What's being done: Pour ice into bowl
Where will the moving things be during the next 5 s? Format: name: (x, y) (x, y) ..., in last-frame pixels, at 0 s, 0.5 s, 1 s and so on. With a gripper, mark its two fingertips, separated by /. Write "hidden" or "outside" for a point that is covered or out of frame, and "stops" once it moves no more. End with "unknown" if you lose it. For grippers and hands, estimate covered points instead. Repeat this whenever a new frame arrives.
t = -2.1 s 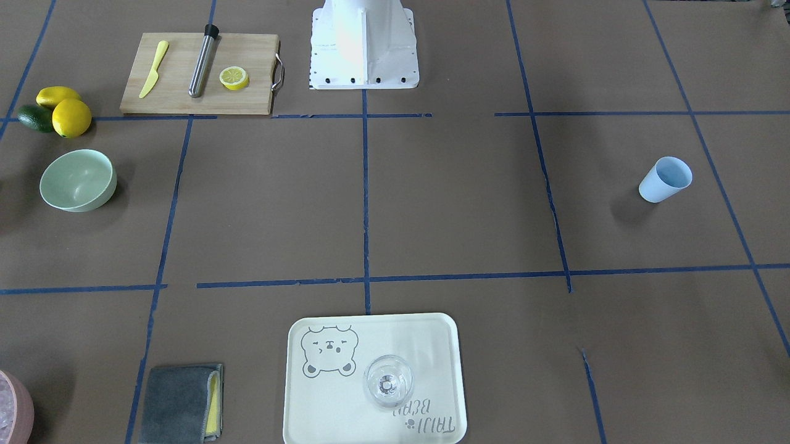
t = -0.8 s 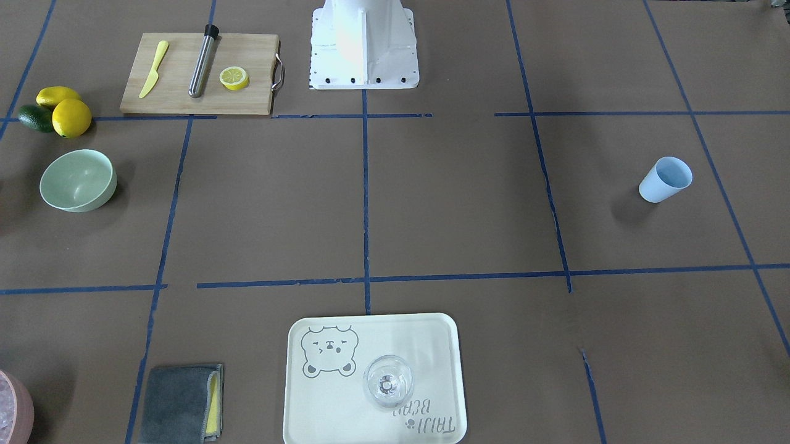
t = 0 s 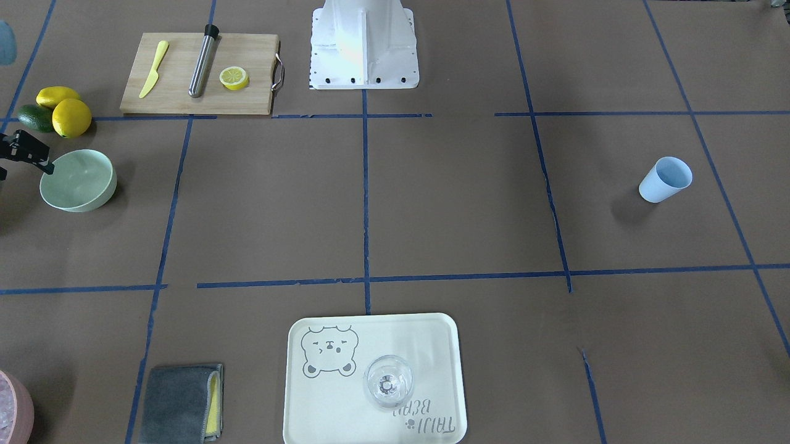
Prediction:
light green bowl: (78, 180) (79, 180) (81, 180) (139, 176) (239, 174) (327, 181) (415, 187) (422, 186) stops
robot's left gripper: outside outside outside outside outside outside outside outside outside/(769, 145) (755, 170)/(714, 155) (741, 150)/(702, 140)
robot's right gripper: (51, 170)/(7, 176) (65, 177)/(25, 183) (63, 184)/(47, 187) (97, 176)/(95, 176) (254, 166)/(253, 166) (379, 167)/(377, 166) (392, 181)/(391, 181) (398, 181)/(382, 177) (326, 168)/(289, 158) (281, 167)/(247, 157) (284, 166)/(248, 157)

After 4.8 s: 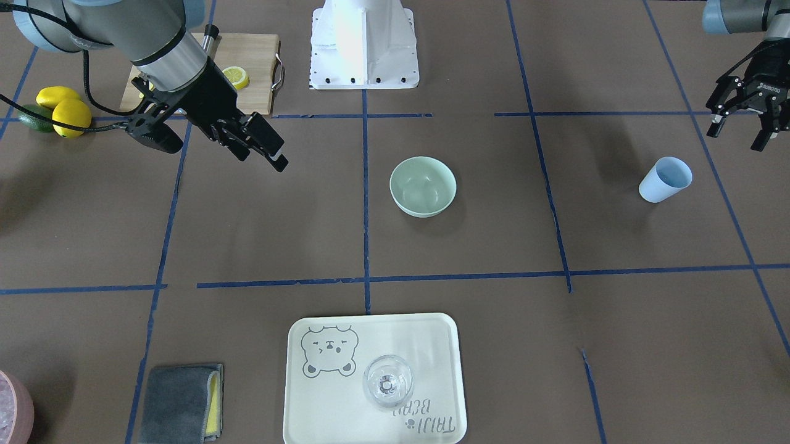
robot's left gripper: (755, 151)/(713, 138) (734, 151)/(695, 145) (718, 149)/(679, 145) (698, 148)/(659, 143) (681, 157)/(644, 152) (673, 163)/(636, 160) (678, 169)/(640, 167) (677, 180)/(638, 180) (679, 190)/(640, 193) (682, 195)/(643, 199) (687, 197)/(649, 201)
robot's right gripper: (283, 167)/(247, 158) (285, 163)/(249, 155) (286, 153)/(250, 146) stops

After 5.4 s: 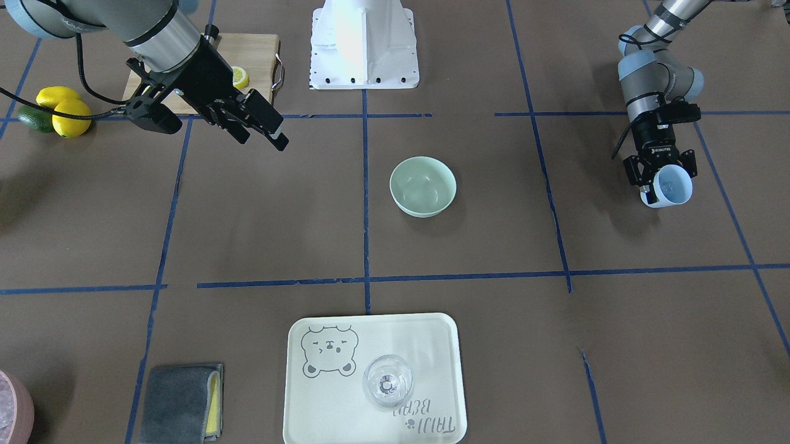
light blue cup: (668, 186) (636, 170) (605, 154) (565, 148) (519, 151) (474, 153) (468, 159) (469, 161) (472, 161) (482, 162) (521, 163)
ice cubes: hidden hidden (590, 154) hidden hidden hidden hidden hidden hidden (422, 194) (422, 194)
robot's left gripper: (688, 198)/(658, 202) (663, 187)/(630, 188) (612, 165)/(576, 165) (531, 162)/(501, 160) (483, 164)/(463, 168) (472, 166)/(464, 172) (463, 171)/(464, 179) (464, 172)/(476, 180) (466, 169)/(477, 179) (474, 175)/(469, 183) (526, 179)/(503, 183)
robot's right gripper: (284, 147)/(248, 141) (283, 148)/(247, 142) (278, 152)/(242, 145) (272, 156)/(237, 148) (265, 160)/(230, 152) (264, 162)/(229, 153) stops

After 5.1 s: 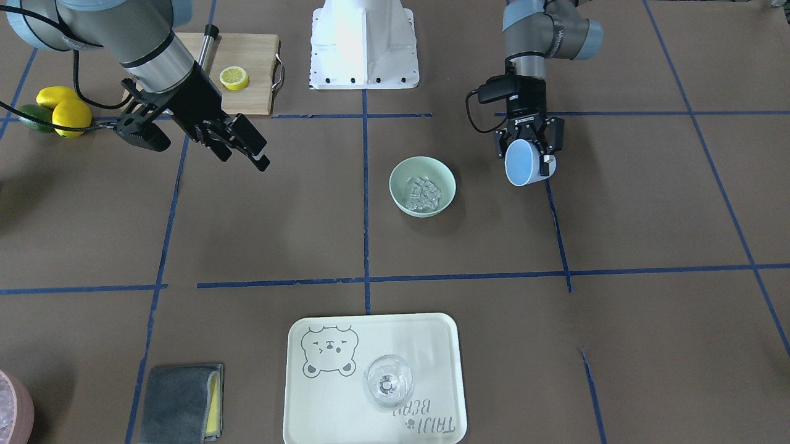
light blue cup: (528, 163) (580, 160) (615, 158) (647, 162) (663, 168) (662, 173) (660, 177) (653, 178) (650, 178) (646, 176) (642, 174)
robot's left gripper: (541, 177)/(514, 180) (607, 171)/(574, 176) (649, 171)/(616, 178) (675, 174)/(644, 182) (683, 183)/(655, 188) (682, 189)/(654, 194) (677, 189)/(650, 194) (670, 191)/(642, 196) (666, 191)/(638, 196) (662, 186)/(624, 190) (654, 177)/(614, 176)
robot's right gripper: (264, 167)/(229, 159) (272, 166)/(236, 158) (276, 164)/(240, 157) (277, 164)/(241, 157) (279, 163)/(243, 156) (282, 161)/(246, 155) stops

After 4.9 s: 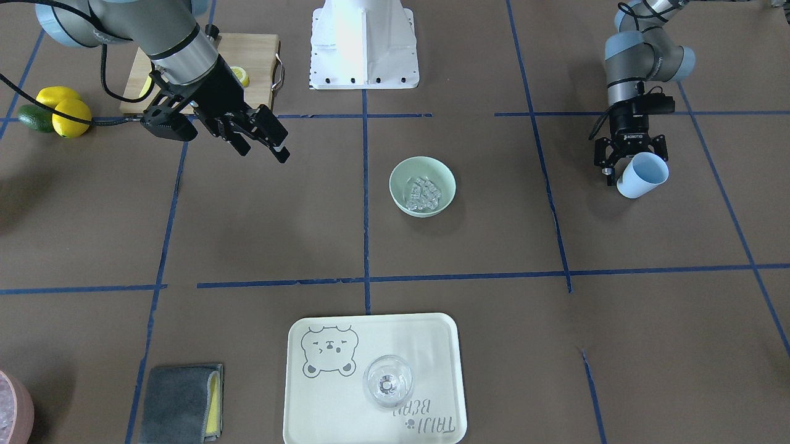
light green bowl: (422, 186) (422, 186) (422, 186) (422, 186) (422, 186) (422, 186) (422, 186) (359, 184) (292, 181) (225, 179) (160, 183)
ice cubes: (422, 194) (422, 194) (422, 194) (422, 194) (422, 194) (422, 194) (422, 194) (363, 191) (300, 189) (238, 186) (173, 189)
robot's left gripper: (653, 179)/(614, 178) (652, 157)/(611, 149) (665, 139)/(625, 127) (682, 137)/(645, 121) (713, 144)/(674, 126) (717, 148)/(678, 129) (717, 149)/(677, 129) (717, 149)/(677, 129) (720, 146)/(680, 127) (748, 151)/(707, 138) outside/(744, 159)
robot's right gripper: (286, 159)/(249, 153) (290, 156)/(254, 151) (320, 145)/(283, 142) (362, 139)/(324, 137) (407, 170)/(369, 164) (414, 192)/(376, 184) (405, 190)/(377, 184) (392, 179)/(389, 179) (324, 170)/(322, 170) (186, 178)/(184, 178) (80, 188)/(78, 188)

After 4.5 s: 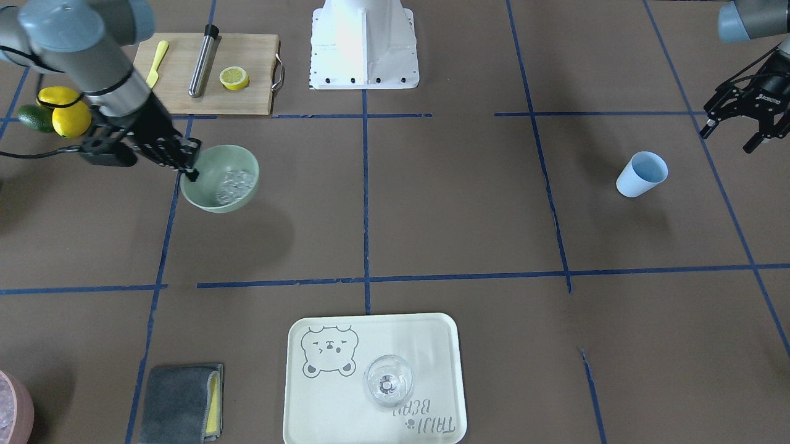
light green bowl: (220, 179) (155, 183) (95, 187) (98, 187) stops
ice cubes: (233, 186) (169, 189) (109, 192) (111, 192) stops
robot's left gripper: (751, 152)/(709, 139) outside/(745, 160) outside/(750, 163) outside/(750, 162) (784, 168)/(738, 153) outside/(751, 143) outside/(782, 145) outside outside outside outside
robot's right gripper: (175, 178)/(173, 178) (78, 188)/(76, 189) (74, 191)/(72, 191) (87, 184)/(65, 187) (36, 179)/(1, 183) outside outside outside outside outside outside

